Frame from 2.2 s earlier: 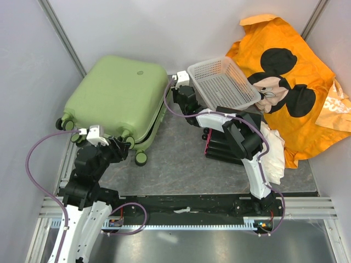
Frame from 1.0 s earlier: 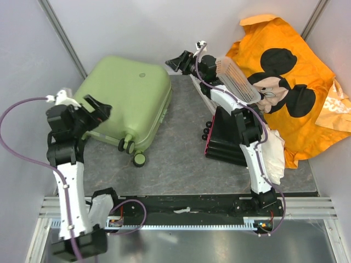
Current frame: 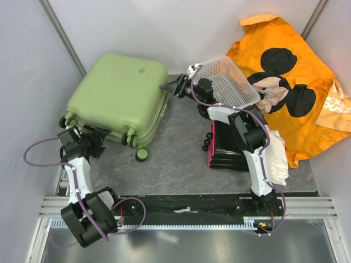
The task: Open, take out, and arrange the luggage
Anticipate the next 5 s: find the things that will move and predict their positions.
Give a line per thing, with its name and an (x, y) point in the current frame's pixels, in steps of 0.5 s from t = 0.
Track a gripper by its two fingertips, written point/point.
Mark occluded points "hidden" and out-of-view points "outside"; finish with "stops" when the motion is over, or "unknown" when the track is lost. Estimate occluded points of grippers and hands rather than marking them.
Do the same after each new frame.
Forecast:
green hard-shell suitcase: (118, 102) (118, 101) (118, 101) (118, 101) (114, 106) (112, 109) (111, 110) (111, 110) (111, 108) (111, 106) (114, 104)
robot's left gripper: (104, 146)/(109, 131) (97, 136)/(104, 124) (119, 125)/(134, 125) (130, 130)/(137, 131) (113, 138)/(123, 136) (91, 146)/(109, 137) (79, 118)/(97, 106) (78, 142)/(86, 125) (93, 155)/(93, 138) (85, 147)/(86, 131) (85, 135)/(90, 120)
robot's right gripper: (160, 88)/(165, 89) (154, 105)/(160, 104) (168, 92)/(177, 89) (182, 101)/(193, 97) (183, 105)/(194, 101) (176, 108)/(186, 103) (160, 87)/(170, 84) (157, 72)/(164, 75) (147, 69)/(155, 73) (152, 77)/(159, 79) (165, 83)/(173, 84)

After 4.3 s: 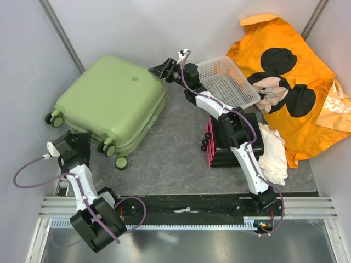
green hard-shell suitcase: (110, 106) (113, 105) (115, 103) (117, 101) (111, 106) stops
robot's left gripper: (90, 150)/(90, 134) (84, 144)/(87, 128) (87, 120)/(93, 105) (79, 106)/(94, 94) (109, 101)/(127, 97) (109, 103)/(127, 99) (111, 103)/(129, 100) (111, 103)/(129, 100) (112, 103)/(129, 100) (113, 104)/(130, 101) (114, 105)/(132, 102)
robot's right gripper: (148, 72)/(155, 74) (157, 81)/(164, 83) (171, 86)/(180, 87) (156, 104)/(164, 102) (145, 151)/(153, 145) (133, 159)/(143, 153) (130, 149)/(138, 145) (129, 151)/(135, 149) (132, 148)/(132, 148) (142, 145)/(142, 145) (155, 137)/(155, 137)

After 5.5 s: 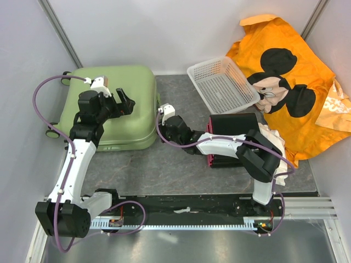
robot's right gripper: (159, 130)/(159, 130) (160, 118)/(160, 118) (160, 103)/(160, 103) (160, 90)/(160, 90) (160, 86)/(161, 86) (179, 80)/(193, 77) (163, 101)/(180, 90) (160, 142)/(171, 129) (156, 144)/(165, 132) (150, 134)/(161, 121) (151, 138)/(159, 125)

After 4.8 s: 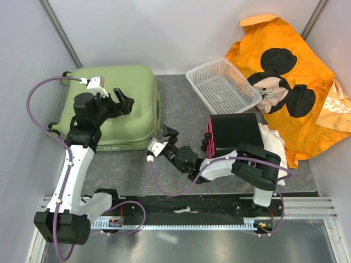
green hard-shell suitcase: (110, 108) (110, 108) (110, 108) (109, 107) (106, 104) (105, 99) (104, 95) (104, 93) (104, 93) (105, 92) (106, 89)
robot's left gripper: (116, 102)/(133, 100) (116, 103)/(133, 100) (116, 103)/(133, 100) (112, 98)/(130, 96) (104, 108)/(122, 107) (103, 118)/(119, 114) (100, 123)/(117, 118) (105, 135)/(121, 130) (117, 115)/(130, 108) (108, 95)/(123, 90) (106, 77)/(122, 73)
robot's right gripper: (151, 136)/(160, 123) (150, 138)/(157, 125) (149, 136)/(155, 125) (145, 133)/(152, 122) (137, 120)/(146, 109) (138, 106)/(148, 95) (141, 97)/(152, 86) (144, 88)/(157, 78) (145, 87)/(159, 77) (150, 77)/(166, 68) (142, 91)/(158, 80)

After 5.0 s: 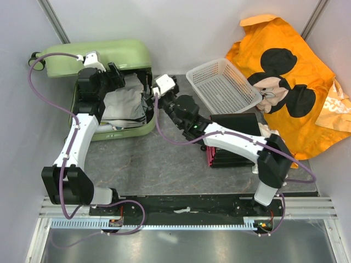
green hard-shell suitcase: (106, 89) (107, 83) (108, 78) (108, 77) (109, 78) (111, 80) (114, 81) stops
robot's left gripper: (106, 78)/(122, 74) (106, 59)/(122, 55) (103, 49)/(120, 46) (97, 42)/(115, 40) (101, 47)/(118, 44) (107, 42)/(125, 40) (111, 41)/(130, 38) (112, 38)/(132, 37) (117, 65)/(137, 65) (127, 90)/(144, 91) (124, 93)/(142, 94)
robot's right gripper: (144, 89)/(161, 78) (120, 116)/(129, 105) (124, 133)/(130, 122) (124, 148)/(128, 137) (129, 154)/(132, 144) (133, 162)/(136, 152) (136, 166)/(140, 153) (134, 160)/(139, 145) (147, 118)/(158, 115) (156, 105)/(169, 105) (197, 81)/(212, 80)

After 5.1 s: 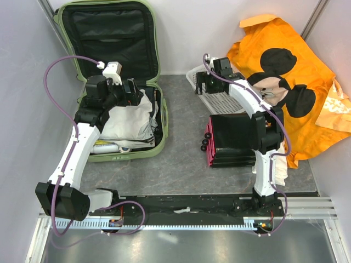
green hard-shell suitcase: (116, 81) (116, 81) (116, 81) (116, 81) (111, 83) stops
white perforated plastic basket: (222, 89) (212, 91) (197, 94) (192, 99) (186, 103) stops
robot's left gripper: (124, 93)/(142, 94) (125, 93)/(142, 94) (124, 93)/(142, 94) (124, 93)/(142, 94) (123, 92)/(141, 93) (123, 92)/(141, 93) (120, 92)/(138, 92) (118, 95)/(136, 95) (95, 97)/(115, 93) (98, 97)/(117, 92) (99, 97)/(118, 93)
robot's right gripper: (196, 93)/(210, 91) (181, 100)/(191, 98) (167, 102)/(176, 103) (162, 115)/(173, 117) (150, 117)/(160, 120) (150, 112)/(163, 110) (132, 118)/(144, 116) (132, 125)/(145, 123) (129, 124)/(142, 123) stops

